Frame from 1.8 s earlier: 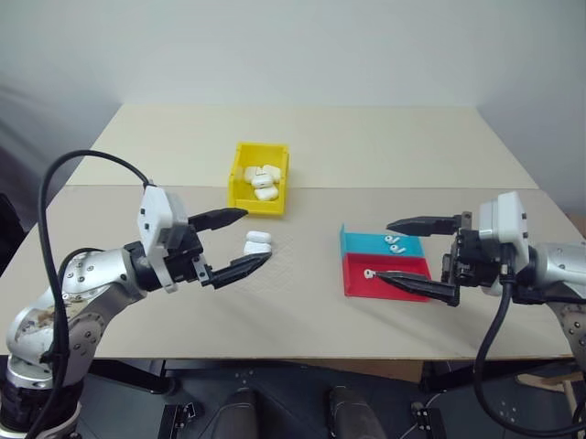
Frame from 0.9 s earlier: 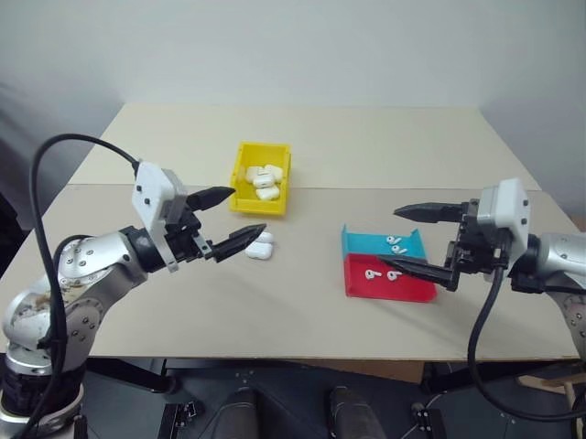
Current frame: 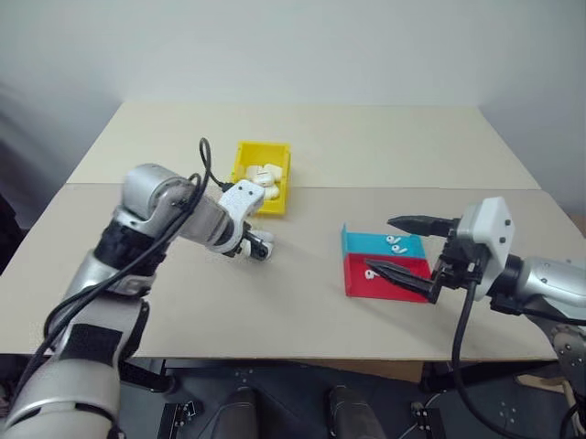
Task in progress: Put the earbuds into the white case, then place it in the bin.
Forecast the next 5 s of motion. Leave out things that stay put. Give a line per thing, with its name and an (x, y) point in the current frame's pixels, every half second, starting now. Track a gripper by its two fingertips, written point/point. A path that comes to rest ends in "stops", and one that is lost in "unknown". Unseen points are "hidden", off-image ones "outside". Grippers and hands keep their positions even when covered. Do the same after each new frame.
white earbud case: (258, 244) (258, 244) (258, 244) (272, 236) (286, 227) (302, 220) (312, 218) (322, 216) (328, 215) (329, 219) (346, 215)
white earbud: (372, 273) (372, 273) (372, 273) (373, 274) (374, 274) (375, 274) (375, 274) (374, 274) (372, 273) (372, 273) (387, 184)
left gripper: (251, 241)/(266, 252) (241, 245)/(277, 246) (244, 247)/(276, 248) (262, 235)/(288, 248) (280, 223)/(300, 248) (300, 213)/(316, 248) (310, 211)/(328, 249) (319, 209)/(340, 249) (325, 209)/(347, 251) (327, 211)/(348, 255) (344, 209)/(363, 252)
right gripper: (387, 221)/(363, 261) (385, 222)/(361, 262) (385, 223)/(360, 262) (385, 220)/(362, 260) (386, 217)/(365, 259) (390, 215)/(371, 260) (385, 235)/(370, 269) (379, 255)/(369, 278) (374, 265)/(368, 285) (370, 270)/(368, 277) (384, 183)/(379, 189)

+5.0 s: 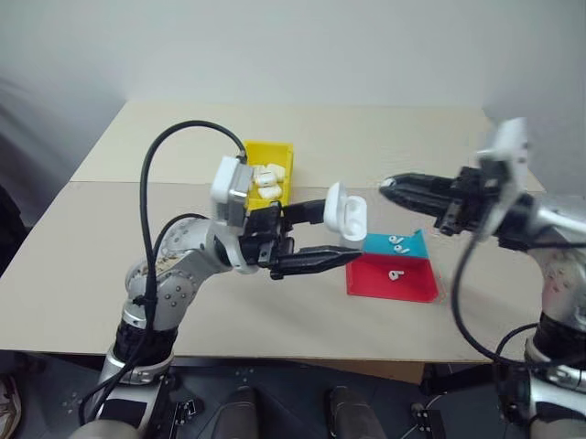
white earbud case: (346, 215) (354, 215) (354, 215) (351, 215) (344, 212) (338, 206) (332, 201) (333, 199) (334, 198) (333, 199) (338, 197)
white earbud: (387, 184) (386, 171) (363, 188) (357, 197) (351, 200) (344, 194) (338, 189) (339, 186) (340, 186) (338, 186) (344, 185)
left gripper: (344, 209)/(363, 252) (353, 210)/(370, 252) (353, 210)/(369, 252) (350, 209)/(367, 250) (343, 207)/(359, 248) (338, 201)/(354, 241) (332, 195)/(350, 234) (333, 193)/(352, 232) (334, 193)/(352, 231) (333, 194)/(351, 232) (337, 192)/(355, 232)
right gripper: (384, 183)/(379, 189) (384, 162)/(377, 172) (361, 178)/(354, 189) (360, 179)/(350, 204) (376, 166)/(360, 202) (385, 193)/(375, 219) (394, 220)/(390, 236) (391, 232)/(390, 244) (389, 235)/(388, 243) (385, 222)/(383, 228) (404, 189)/(400, 198)

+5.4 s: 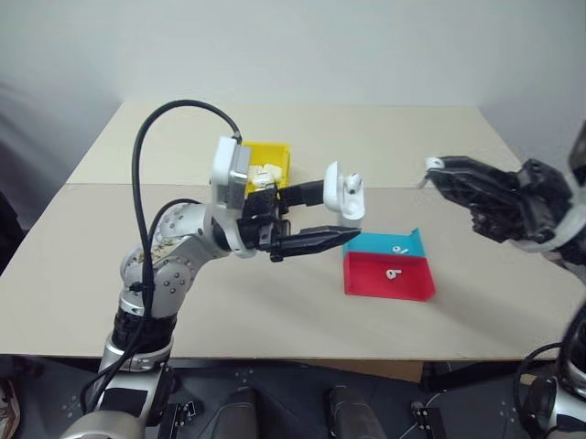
white earbud case: (345, 194) (366, 205) (366, 205) (363, 203) (363, 200) (372, 206) (380, 212) (344, 185) (270, 146) (255, 162) (256, 174)
white earbud: (353, 183) (372, 193) (372, 193) (369, 191) (369, 188) (378, 195) (385, 200) hidden hidden hidden hidden
white earbud: (431, 168) (392, 184) (379, 204) (372, 211) (371, 209) (380, 213) (387, 218) hidden hidden hidden hidden
left gripper: (344, 190)/(362, 230) (366, 201)/(382, 240) (366, 200)/(382, 240) (363, 198)/(379, 238) (362, 195)/(379, 235) (371, 199)/(387, 236) (376, 202)/(392, 238) (333, 177)/(356, 204) (255, 149)/(284, 155) (238, 162)/(271, 160) (233, 182)/(268, 197)
right gripper: (432, 159)/(426, 172) (394, 174)/(388, 190) (379, 192)/(376, 213) (376, 198)/(378, 222) (401, 199)/(401, 210) (363, 182)/(362, 187) (344, 177)/(344, 182) (376, 179)/(375, 183) (372, 186)/(371, 189) (360, 196)/(359, 200) (357, 221)/(356, 224)

